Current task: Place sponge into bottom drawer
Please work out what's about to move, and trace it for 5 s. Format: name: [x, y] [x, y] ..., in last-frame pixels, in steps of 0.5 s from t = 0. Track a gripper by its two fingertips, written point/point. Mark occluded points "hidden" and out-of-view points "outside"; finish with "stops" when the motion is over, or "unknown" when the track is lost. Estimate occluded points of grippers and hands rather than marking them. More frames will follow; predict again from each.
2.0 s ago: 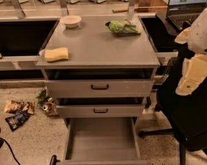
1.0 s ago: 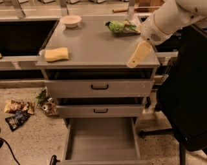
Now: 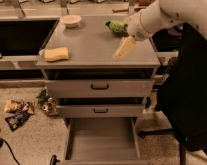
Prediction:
robot gripper: [117, 57]/[125, 21] [104, 49]/[114, 15] [98, 47]/[108, 13] [87, 49]/[100, 19] [78, 52]/[92, 25] [70, 55]/[84, 30] [66, 56]/[80, 32] [61, 58]/[74, 35] [56, 60]/[69, 38] [54, 61]/[65, 42] [54, 59]/[60, 48]

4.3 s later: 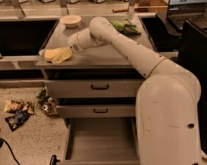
yellow sponge: [57, 54] [57, 55] [58, 53] [60, 51] [62, 48] [63, 51] [62, 57] [64, 64] [66, 68] [70, 75] [82, 93]
robot gripper: [54, 62]/[67, 40] [54, 60]/[61, 46] [56, 57]/[61, 47] [58, 54]/[63, 45] [61, 52]/[65, 43] [61, 55]/[65, 45] [61, 61]/[66, 51] [62, 69]/[68, 58] [65, 73]/[70, 62] [69, 80]/[74, 68] [81, 99]/[85, 85]

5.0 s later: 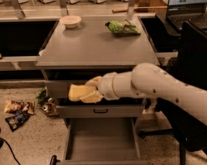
yellow sponge: [82, 93] [88, 101] [93, 108] [98, 117] [103, 127] [102, 128] [102, 133] [102, 139] [101, 142] [101, 141] [101, 139]
robot gripper: [81, 99]/[85, 85] [87, 107]/[91, 94] [93, 115]/[96, 102] [98, 123]/[100, 111] [103, 133]/[105, 122] [102, 133]/[104, 123] [102, 138]/[104, 128] [101, 144]/[104, 134] [100, 146]/[103, 137] [100, 145]/[103, 136] [100, 144]/[103, 135]

